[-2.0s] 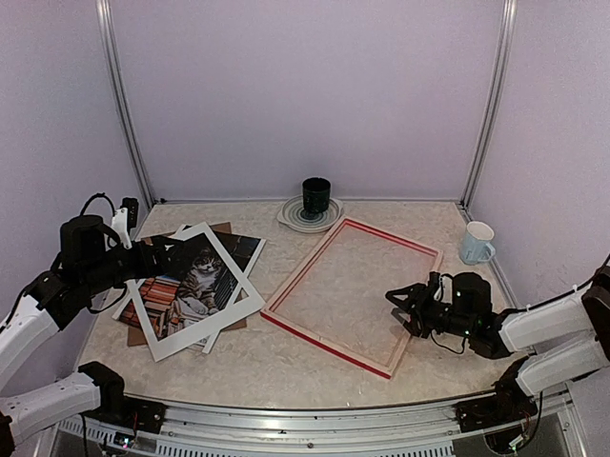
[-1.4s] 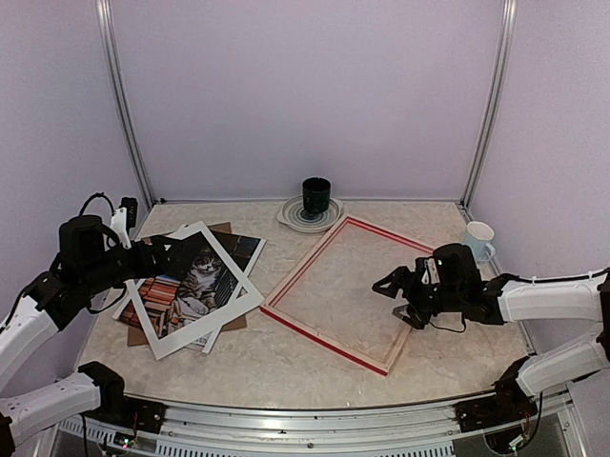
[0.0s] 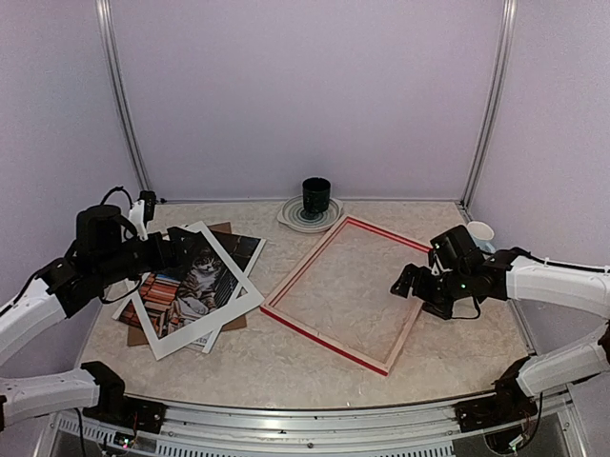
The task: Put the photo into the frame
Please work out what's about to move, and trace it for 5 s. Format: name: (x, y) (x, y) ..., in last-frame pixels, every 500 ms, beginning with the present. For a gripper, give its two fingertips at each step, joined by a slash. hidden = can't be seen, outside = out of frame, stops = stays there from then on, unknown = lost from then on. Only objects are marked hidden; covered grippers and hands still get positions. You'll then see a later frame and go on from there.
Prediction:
red wooden picture frame: (356, 288) (356, 288) (356, 288) (363, 291) (373, 294) (379, 296) (380, 296) (381, 296) (379, 298) (378, 300) (363, 305)
robot's left gripper: (172, 244)/(200, 238) (241, 243)/(274, 241) (277, 263)/(308, 265) (292, 279)/(322, 284) (303, 297)/(333, 304) (309, 308)/(339, 314) (308, 309)/(339, 315) (308, 309)/(339, 314) (304, 323)/(334, 329) (305, 336)/(335, 342) (289, 334)/(321, 340)
robot's right gripper: (393, 289)/(423, 306) (409, 280)/(436, 299) (409, 279)/(436, 299) (408, 282)/(434, 301) (418, 272)/(444, 292) (426, 261)/(452, 280) (423, 262)/(449, 280) (421, 260)/(447, 277) (419, 262)/(445, 279) (415, 264)/(441, 280) (401, 270)/(428, 285)

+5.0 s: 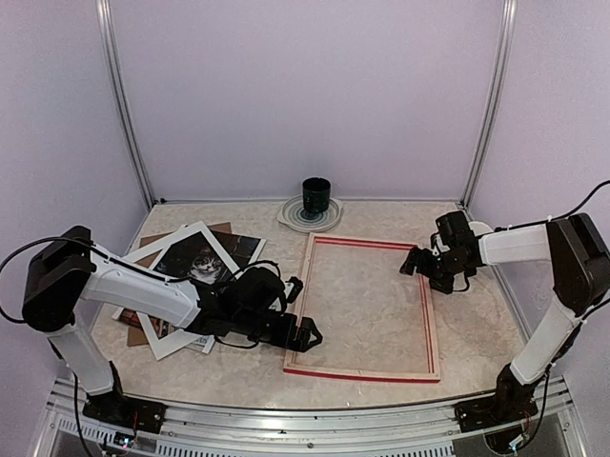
red wooden picture frame: (363, 305) (354, 305) stops
robot's left gripper: (289, 334)/(321, 340) (281, 337)/(313, 343) (263, 318)/(296, 321) (208, 290)/(240, 284) (185, 308)/(214, 297) (186, 316)/(213, 303) (189, 325)/(216, 312) stops
robot's right gripper: (401, 270)/(428, 285) (391, 266)/(418, 280) (393, 253)/(423, 266) (337, 209)/(367, 216) (247, 259)/(275, 260) (239, 282)/(266, 283) (238, 287)/(265, 291) (234, 287)/(261, 294) (246, 279)/(266, 292) (239, 268)/(252, 281) (240, 284)/(252, 293)

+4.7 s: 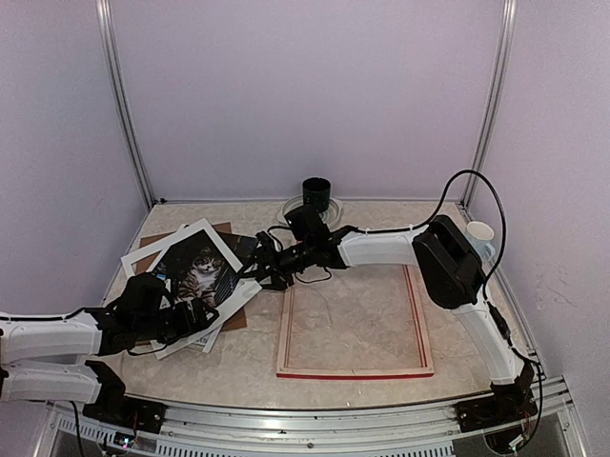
white mat border: (188, 284) (188, 285) (193, 285) (220, 284) (263, 285) (300, 287) (326, 292) (344, 300) (353, 303) stops
robot's left gripper: (191, 326)/(217, 313) (191, 327)/(217, 314) (185, 306)/(211, 292) (174, 288)/(200, 274) (176, 289)/(202, 277) (179, 287)/(206, 275) (184, 286)/(212, 274) (187, 283)/(215, 271) (189, 283)/(217, 272) stops
robot's right gripper: (239, 277)/(251, 287) (243, 288)/(249, 293) (249, 294)/(249, 294) (272, 284)/(272, 284) (323, 308)/(323, 308) (359, 321)/(359, 321) (384, 333)/(384, 333) (405, 348)/(405, 348) (412, 353)/(412, 353) (412, 355)/(412, 355) (410, 347)/(410, 347)

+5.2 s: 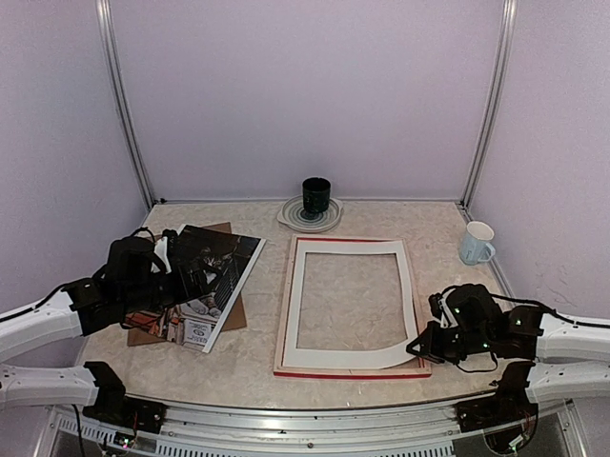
robot's left gripper: (194, 285)/(221, 274) (194, 285)/(221, 274) (195, 286)/(222, 275) (195, 287)/(223, 276) (196, 287)/(223, 276) (196, 286)/(223, 275) (194, 286)/(222, 275) (175, 278)/(203, 264) (170, 301)/(196, 283) (165, 310)/(187, 287) (166, 315)/(187, 293)
robot's right gripper: (409, 348)/(409, 348) (409, 348)/(409, 348) (408, 349)/(408, 349) (405, 345)/(407, 346) (402, 339)/(416, 344) (404, 332)/(428, 339) (397, 309)/(434, 314) (375, 283)/(413, 285) (293, 256)/(328, 260) (229, 265)/(260, 275) (225, 261)/(251, 275)

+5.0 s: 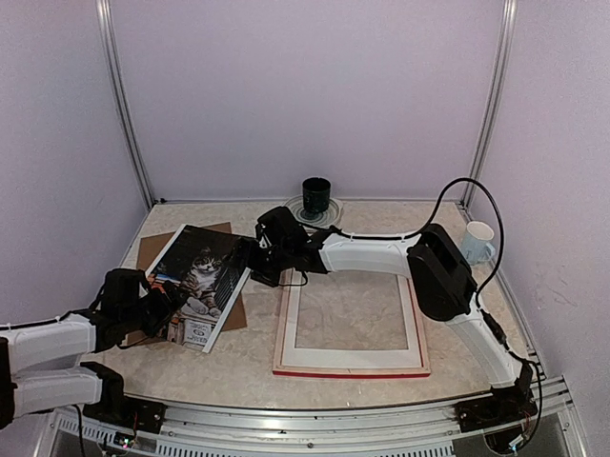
cat photo: (193, 285) (193, 285) (193, 285) (193, 285) (193, 285) (192, 284) (193, 285) (196, 289) (202, 293) (224, 307) (240, 313)
robot's left gripper: (166, 315)/(187, 293) (168, 316)/(189, 295) (176, 318)/(199, 299) (180, 322)/(203, 305) (181, 323)/(204, 306) (181, 323)/(204, 306) (181, 323)/(204, 307) (178, 302)/(206, 289) (199, 301)/(236, 299) (225, 293)/(266, 297) (259, 305)/(302, 321)
robot's right gripper: (225, 262)/(252, 276) (232, 256)/(255, 274) (233, 258)/(254, 277) (231, 257)/(250, 277) (228, 259)/(244, 278) (235, 271)/(240, 278) (236, 270)/(236, 270) (242, 280)/(242, 280) (247, 268)/(247, 268) (272, 277)/(272, 277) (286, 282)/(286, 282)

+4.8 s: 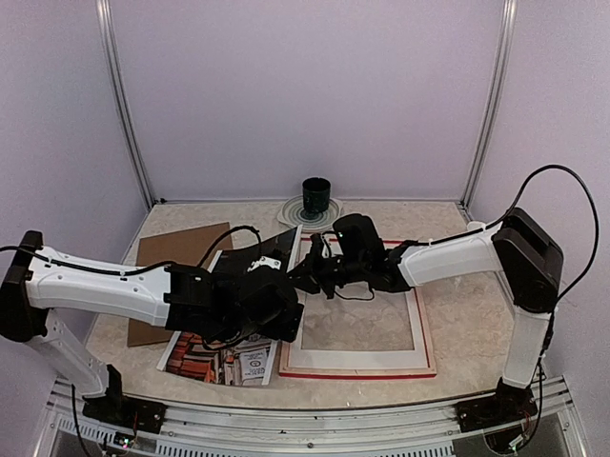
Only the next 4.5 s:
cat photo: (239, 312) (241, 315) (241, 315) (241, 315) (242, 314) (246, 305) (265, 277) (305, 240) (299, 247) (289, 298)
robot's left gripper: (255, 301)/(298, 315) (265, 306)/(305, 325) (268, 310)/(292, 324) (272, 314)/(283, 321) (275, 317)/(275, 317) (272, 307)/(272, 307) (275, 273)/(275, 274) (304, 219)/(304, 219) (259, 220)/(259, 220) (243, 274)/(243, 273)
robot's right gripper: (284, 279)/(284, 279) (286, 282)/(286, 282) (286, 283)/(286, 283) (285, 283)/(285, 283) (283, 280)/(287, 285) (280, 268)/(296, 287) (333, 214)/(354, 237) (377, 236)/(401, 257) (392, 231)/(414, 253) (393, 233)/(416, 255)

